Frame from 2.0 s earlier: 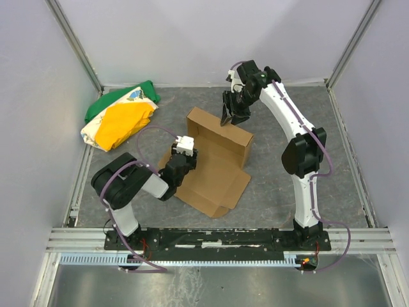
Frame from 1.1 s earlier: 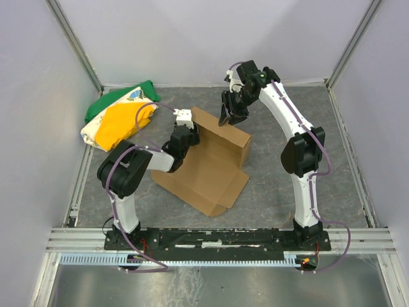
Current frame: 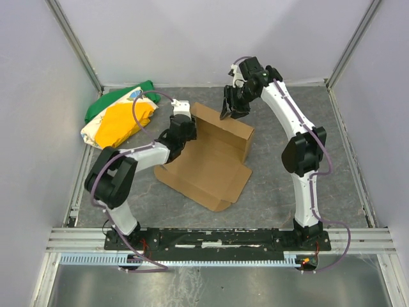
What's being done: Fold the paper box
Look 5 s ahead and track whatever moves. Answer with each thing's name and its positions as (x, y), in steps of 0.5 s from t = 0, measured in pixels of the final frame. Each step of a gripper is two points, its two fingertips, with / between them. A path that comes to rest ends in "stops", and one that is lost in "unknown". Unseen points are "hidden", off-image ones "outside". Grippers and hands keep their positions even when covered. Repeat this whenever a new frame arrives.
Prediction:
robot's left gripper: (182, 128)/(194, 128) (166, 126)/(179, 123) (157, 133)/(169, 130) (150, 136)/(163, 132) (148, 137)/(161, 133) (145, 140)/(158, 136) (144, 141)/(157, 137) (146, 142)/(159, 138) (147, 136)/(160, 132) (150, 143)/(162, 138) (153, 150)/(165, 146)
robot's right gripper: (220, 117)/(230, 119) (230, 109)/(241, 106) (221, 132)/(231, 120) (212, 131)/(221, 117) (208, 131)/(217, 118) (209, 132)/(217, 118) (215, 118)/(217, 116) (249, 103)/(250, 103) (252, 161)/(257, 163) (244, 148)/(258, 147) (238, 143)/(248, 138)

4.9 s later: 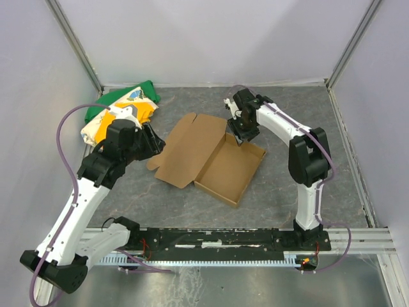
brown cardboard box: (206, 158) (208, 155) (210, 139) (217, 151) stops
robot's left gripper: (152, 146)/(164, 142) (154, 155)/(165, 150) (155, 157)/(171, 151) (162, 147)/(174, 139) (164, 133)/(175, 126) (162, 138)/(172, 132) (173, 161)/(181, 159) (187, 173)/(194, 173) (185, 173)/(191, 172) (183, 168)/(190, 168) (158, 143)/(169, 139)
robot's right gripper: (238, 145)/(248, 140) (240, 139)/(245, 137) (245, 145)/(245, 145) (244, 157)/(254, 156) (262, 112)/(272, 116) (247, 155)/(259, 156) (245, 166)/(255, 166) (249, 166)/(251, 166) (253, 165)/(254, 165) (248, 167)/(262, 164) (257, 117)/(277, 123)

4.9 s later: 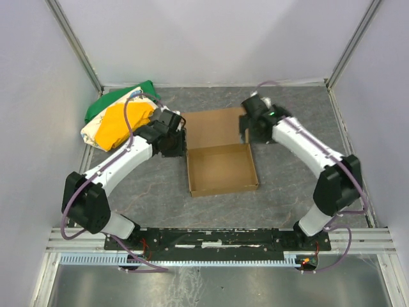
robot's left gripper: (174, 155)/(185, 154) (155, 136)/(163, 131) (164, 136)/(171, 132) (171, 133)/(174, 132) (179, 132)/(180, 131) (171, 134)/(174, 133) (176, 132)/(180, 130) (181, 137)/(185, 134) (179, 138)/(184, 136) (176, 139)/(181, 136) (180, 135)/(185, 132)
robot's right gripper: (246, 142)/(268, 142) (244, 117)/(260, 122) (245, 120)/(258, 124) (247, 125)/(256, 128) (250, 126)/(251, 126) (253, 124)/(253, 124) stops

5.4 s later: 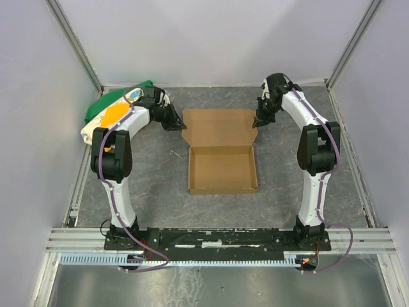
brown cardboard box: (221, 151) (219, 148) (212, 148) (210, 148) (211, 147) (212, 147) (211, 149) (210, 153) (213, 160) (213, 168) (209, 166)
robot's left gripper: (187, 129)/(187, 128) (186, 123)/(186, 123) (176, 137)/(176, 137) (176, 131)/(176, 131) (176, 133)/(176, 133) (175, 133)/(175, 133) (174, 130)/(178, 131) (140, 113)/(152, 111) (151, 111)/(155, 110) (170, 133)/(170, 133) (172, 146)/(172, 146)
robot's right gripper: (254, 126)/(254, 126) (254, 127)/(254, 127) (245, 136)/(250, 137) (245, 123)/(260, 122) (236, 98)/(249, 91) (232, 105)/(242, 99) (234, 115)/(235, 114) (240, 122)/(240, 122) (239, 125)/(239, 125) (237, 135)/(237, 135) (232, 132)/(232, 132)

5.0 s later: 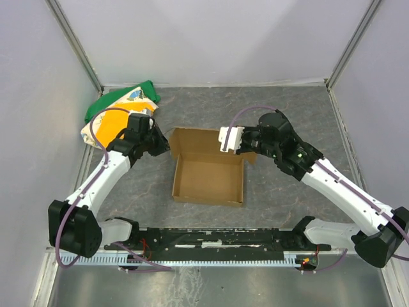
brown cardboard box: (209, 166) (208, 169) (207, 172) (210, 177) (209, 177) (210, 179) (210, 182) (212, 174) (212, 169) (212, 164) (211, 160)
robot's left gripper: (173, 146)/(173, 146) (176, 158)/(176, 158) (172, 156)/(172, 156) (151, 147)/(159, 142) (176, 130)/(185, 137) (185, 133)/(192, 148) (195, 147)/(198, 157) (197, 149)/(197, 149) (195, 143)/(195, 143) (196, 141)/(196, 141) (199, 139)/(199, 139)
robot's right gripper: (232, 132)/(232, 132) (224, 138)/(224, 138) (230, 148)/(230, 148) (231, 153)/(231, 153) (228, 155)/(228, 155) (229, 154)/(229, 154) (229, 156)/(229, 156) (229, 158)/(232, 145) (281, 97)/(291, 96) (263, 128)/(266, 129) (249, 138)/(252, 139)

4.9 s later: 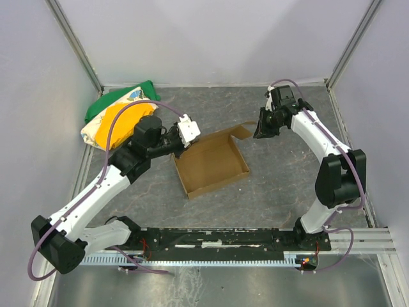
brown cardboard box: (212, 161) (210, 157) (213, 157) (217, 157) (219, 159) (220, 166) (219, 173) (220, 176) (220, 179) stops
robot's left gripper: (198, 139)/(198, 139) (198, 136)/(198, 136) (198, 133)/(198, 133) (201, 129)/(201, 129) (203, 129)/(203, 129) (203, 136)/(203, 136) (203, 146)/(203, 146) (207, 148)/(207, 148) (206, 153)/(206, 153) stops
robot's right gripper: (254, 136)/(256, 137) (244, 135)/(247, 135) (250, 126)/(254, 127) (246, 127)/(249, 128) (248, 138)/(252, 138) (246, 145)/(250, 145) (248, 151)/(251, 151) (246, 158)/(248, 158) (253, 157)/(256, 157) (272, 135)/(275, 135) (239, 172)/(245, 167)

